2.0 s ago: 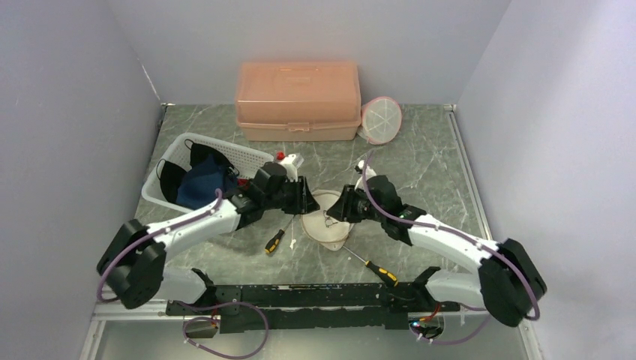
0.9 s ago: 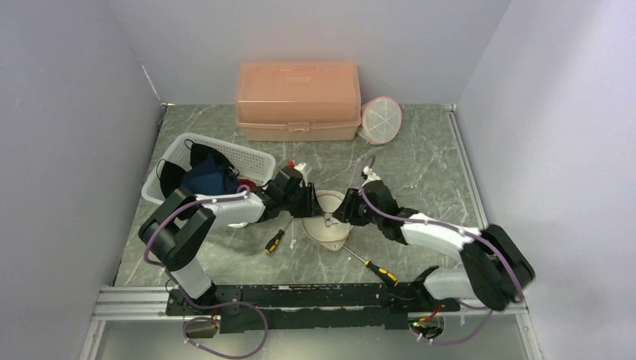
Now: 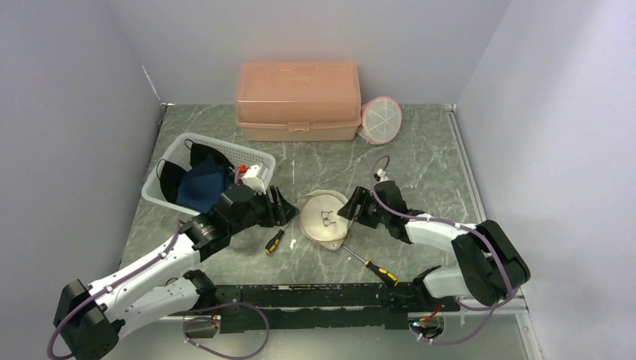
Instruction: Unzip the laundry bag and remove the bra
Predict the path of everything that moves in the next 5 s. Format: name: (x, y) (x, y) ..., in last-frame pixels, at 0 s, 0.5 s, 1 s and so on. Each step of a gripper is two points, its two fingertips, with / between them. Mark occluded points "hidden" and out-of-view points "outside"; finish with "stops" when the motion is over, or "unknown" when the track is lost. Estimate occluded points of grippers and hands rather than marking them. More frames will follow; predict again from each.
beige round laundry bag: (325, 219) (324, 219) (325, 211) (319, 181) (316, 173) stops
white mesh laundry bag with pink trim: (380, 120) (380, 120) (380, 120) (380, 120) (380, 120) (380, 120) (380, 120) (380, 120) (381, 117) (410, 133) (363, 134)
robot's left gripper: (285, 210)/(298, 210) (285, 212)/(298, 212) (284, 212)/(297, 212) (279, 212)/(292, 212) (277, 215)/(291, 215) (266, 210)/(286, 210) (265, 209)/(285, 210) (266, 208)/(287, 209) (269, 209)/(289, 211) (265, 212)/(284, 213) (262, 195)/(282, 197)
robot's right gripper: (339, 213)/(353, 218) (346, 217)/(350, 219) (348, 209)/(351, 210) (339, 178)/(342, 179) (334, 158)/(351, 166) (404, 129)/(415, 145) (393, 137)/(397, 152) (392, 133)/(393, 141) (393, 129)/(393, 130) (411, 103)/(411, 104) (391, 122)/(392, 122)

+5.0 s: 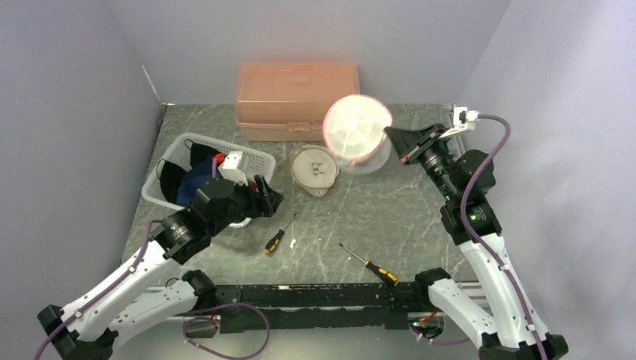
white mesh laundry bag with pink trim: (358, 134) (322, 212) (334, 218) (342, 219) (344, 217) (346, 216) (344, 219) (335, 218) (323, 216) stops
robot's left gripper: (261, 194)/(282, 195) (261, 191)/(282, 198) (272, 219)/(290, 218) (301, 225)/(313, 219) (318, 227)/(328, 220) (323, 220)/(326, 218) (319, 216)/(319, 216) (317, 205)/(317, 205) (305, 202)/(305, 202) (308, 205)/(308, 205) (312, 204)/(312, 204)
robot's right gripper: (386, 127)/(386, 127) (330, 191)/(330, 191) (344, 203)/(344, 203) (358, 202)/(359, 202) (360, 200)/(361, 200) (361, 202)/(361, 202) (360, 204)/(369, 207) (364, 203)/(378, 204) (330, 220)/(340, 215) (315, 225)/(326, 220) (326, 218)/(331, 218)

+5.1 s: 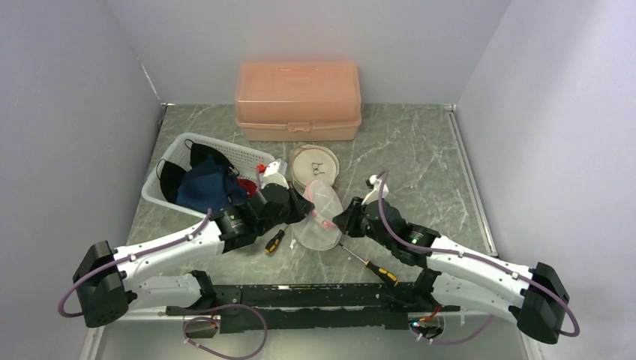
robot's left gripper: (313, 205)/(313, 205) (313, 205)/(313, 205) (312, 205)/(312, 205) (311, 206)/(311, 206) (311, 206)/(311, 206) (312, 206)/(312, 206) (311, 208)/(311, 208) (310, 209)/(310, 209) (311, 211)/(311, 211) (316, 213)/(316, 213) (296, 192)/(319, 190)
robot's right gripper: (334, 218)/(338, 218) (323, 223)/(333, 221) (320, 228)/(329, 226) (320, 230)/(329, 228) (320, 227)/(328, 225) (321, 225)/(326, 224) (323, 225)/(326, 224) (325, 225)/(326, 225) (336, 229)/(337, 229) (343, 228)/(343, 228) (335, 225)/(335, 225)

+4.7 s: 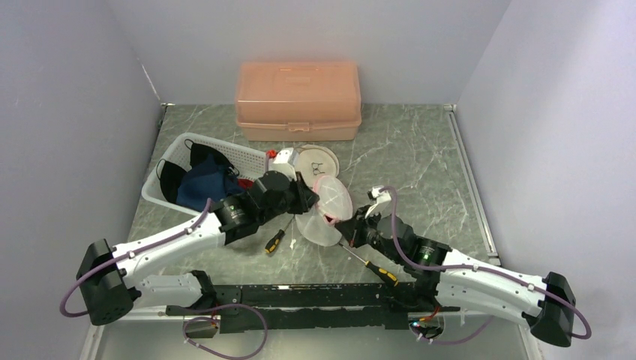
robot's left gripper: (316, 196)/(318, 196) (286, 210)/(308, 204) (311, 217)/(328, 207) (317, 215)/(329, 208) (322, 213)/(322, 213) (318, 210)/(318, 210) (320, 211)/(320, 211) (322, 207)/(322, 207) (304, 219)/(323, 226) (298, 236)/(319, 228) (319, 224)/(335, 213)

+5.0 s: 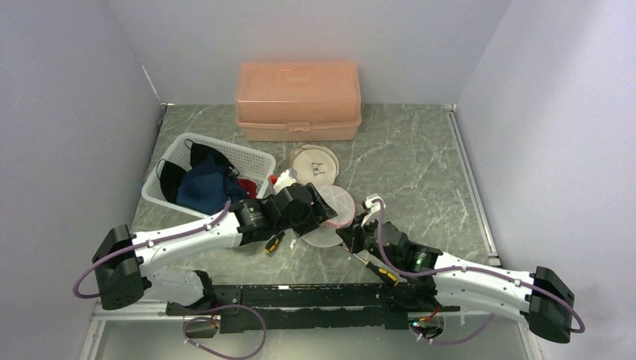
robot's left gripper: (318, 224)/(335, 213) (323, 224)/(330, 219) (323, 217)/(323, 217) (319, 214)/(319, 214) (326, 181)/(326, 181) (294, 219)/(313, 225) (294, 214)/(318, 208) (312, 232)/(331, 220) (313, 230)/(331, 218) (313, 225)/(331, 211) (313, 218)/(324, 211)
robot's right gripper: (337, 229)/(338, 229) (337, 229)/(337, 228) (338, 229)/(339, 229) (350, 215)/(350, 215) (343, 200)/(343, 199) (339, 215)/(339, 215) (334, 218)/(335, 218) (334, 219)/(335, 219) (334, 222)/(334, 222) (333, 225)/(334, 225) (327, 227)/(327, 227)

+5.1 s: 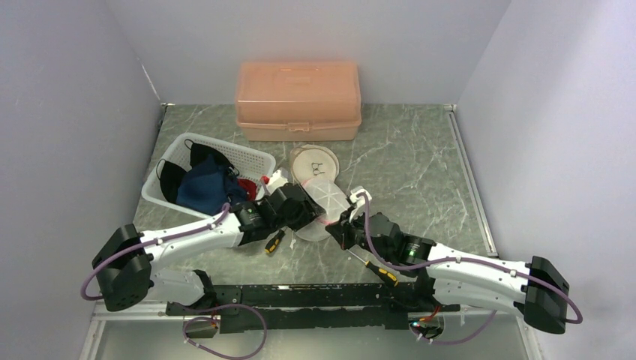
white mesh laundry bag with pink trim: (320, 209) (317, 208) (310, 207) (314, 205) (315, 207) (315, 210) (314, 208) (314, 206) (314, 204) (323, 194) (322, 210)
robot's left gripper: (313, 217)/(324, 210) (316, 210)/(316, 210) (312, 203)/(312, 203) (318, 194)/(319, 194) (290, 212)/(310, 209) (296, 224)/(318, 216) (305, 224)/(327, 213) (314, 215)/(317, 214) (313, 205)/(313, 205) (315, 196)/(316, 196) (304, 211)/(322, 207)
robot's right gripper: (326, 226)/(327, 226) (327, 226)/(328, 226) (337, 218)/(338, 218) (342, 215)/(342, 215) (334, 227)/(335, 227) (331, 227)/(332, 226) (327, 226)/(327, 226) (325, 227)/(325, 227) (331, 220)/(332, 219) (346, 211)/(347, 211) (344, 221)/(344, 221)

